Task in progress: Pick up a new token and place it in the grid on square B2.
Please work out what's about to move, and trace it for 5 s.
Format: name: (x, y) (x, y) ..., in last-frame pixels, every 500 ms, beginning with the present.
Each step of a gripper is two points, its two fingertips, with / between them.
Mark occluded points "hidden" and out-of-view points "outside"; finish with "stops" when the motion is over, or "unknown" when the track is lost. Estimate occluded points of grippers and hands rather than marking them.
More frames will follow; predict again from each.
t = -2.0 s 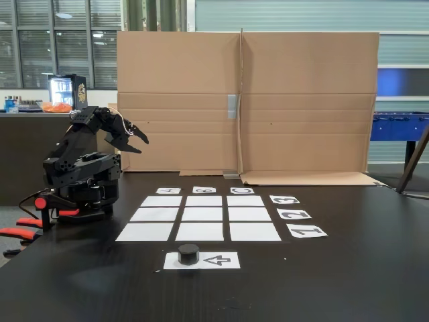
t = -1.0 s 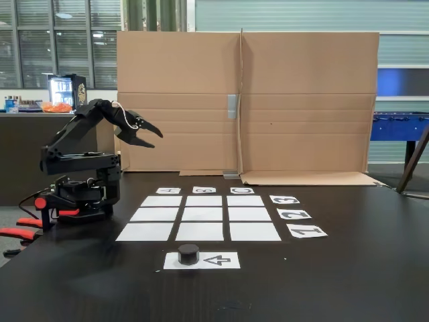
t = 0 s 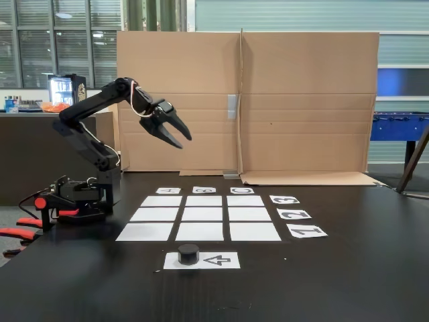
gripper: (184, 151)/(191, 144) (188, 174)/(196, 169) (187, 205)/(193, 203) (184, 226)/(191, 226) (187, 238)/(196, 239) (184, 246)/(194, 250) (184, 251)/(194, 256) (184, 256)/(193, 261) (184, 258)/(192, 263) stops

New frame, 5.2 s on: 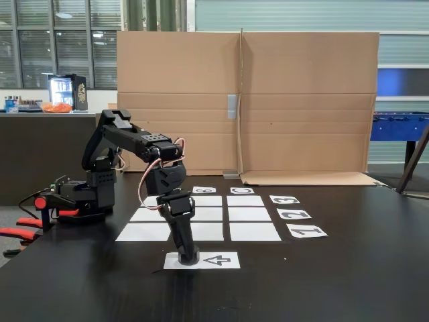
black cylindrical token: (188, 254) (188, 254) (189, 245) (196, 203) (206, 151) (205, 139) (201, 159) (202, 179) (200, 197) (200, 207) (200, 209)
gripper: (184, 258)/(190, 262) (184, 258)/(189, 262) (184, 254)/(189, 257) (192, 211)/(198, 209) (205, 161)/(213, 154) (202, 140)/(211, 132) (198, 168)/(208, 163) (199, 188)/(210, 185) (196, 202)/(208, 201) (195, 212)/(206, 211) (195, 214)/(206, 214)

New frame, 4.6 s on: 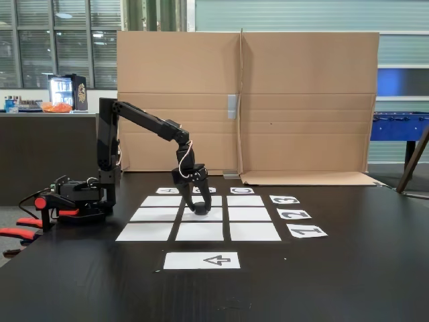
gripper: (195, 213)/(206, 213) (194, 214)/(206, 214) (194, 215)/(211, 214) (193, 215)/(214, 214) (190, 209)/(213, 208) (192, 189)/(214, 181) (183, 152)/(201, 136) (157, 135)/(166, 122) (138, 133)/(143, 124) (133, 137)/(134, 136) (136, 142)/(137, 142)

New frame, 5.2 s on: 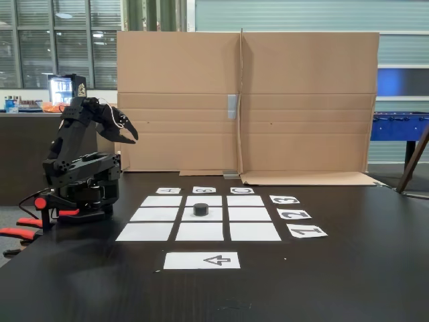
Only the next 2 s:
gripper: (137, 143)/(137, 142) (128, 142)/(129, 142) (124, 145)/(125, 145) (126, 156)/(128, 153) (126, 160)/(129, 157)

